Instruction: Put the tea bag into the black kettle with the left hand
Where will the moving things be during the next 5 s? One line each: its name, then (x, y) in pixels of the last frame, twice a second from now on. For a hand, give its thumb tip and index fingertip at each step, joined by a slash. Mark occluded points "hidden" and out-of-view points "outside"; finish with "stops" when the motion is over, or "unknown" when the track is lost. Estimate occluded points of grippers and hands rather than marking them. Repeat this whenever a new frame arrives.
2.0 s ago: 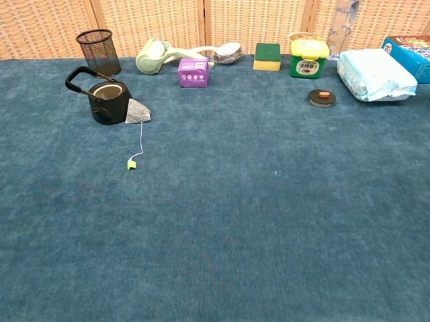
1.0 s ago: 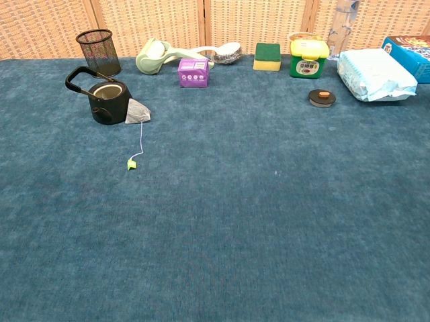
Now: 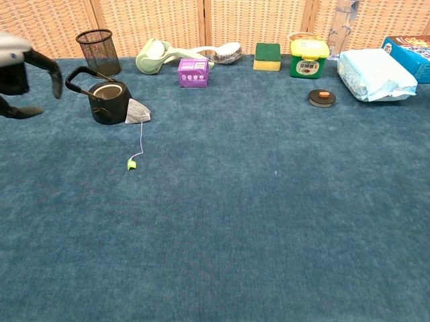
left robot hand: (41, 111)/(58, 97) (82, 127)/(93, 118) (104, 146)/(111, 138) (119, 158)/(124, 148) (124, 163)/(129, 155) (127, 165)/(132, 159) (130, 164)/(134, 160) (133, 166)/(136, 163) (132, 168)/(134, 165) (132, 159)/(133, 156) (129, 132)/(130, 128)

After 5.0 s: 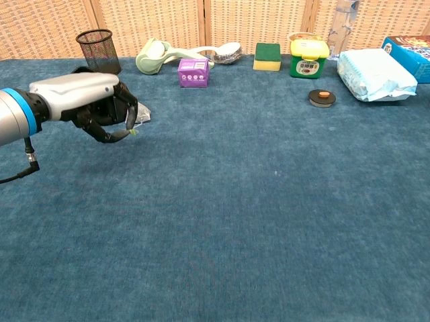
tea bag with string and tag: (137, 113) (136, 127) (133, 111) (114, 71) (98, 69) (84, 92) (99, 84) (101, 89) (104, 91) stops
left robot hand: (129, 132)/(130, 128) (123, 78)/(123, 73) (118, 39)/(117, 34) outside outside (56, 0)/(58, 0) (60, 3)/(60, 2) (63, 17)/(62, 13) (75, 36)/(75, 32) (90, 65)/(91, 60) (95, 91)/(111, 76)

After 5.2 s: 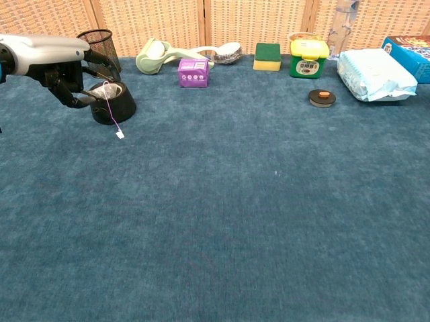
left robot hand: (95, 99)/(119, 80) (75, 74)/(107, 81) (64, 84)/(95, 85) (71, 89)/(99, 90) (78, 92)/(105, 93) (83, 97)/(108, 97) (82, 89)/(109, 89) (70, 79)/(100, 78) (64, 74)/(96, 72) (54, 68)/(82, 45) outside

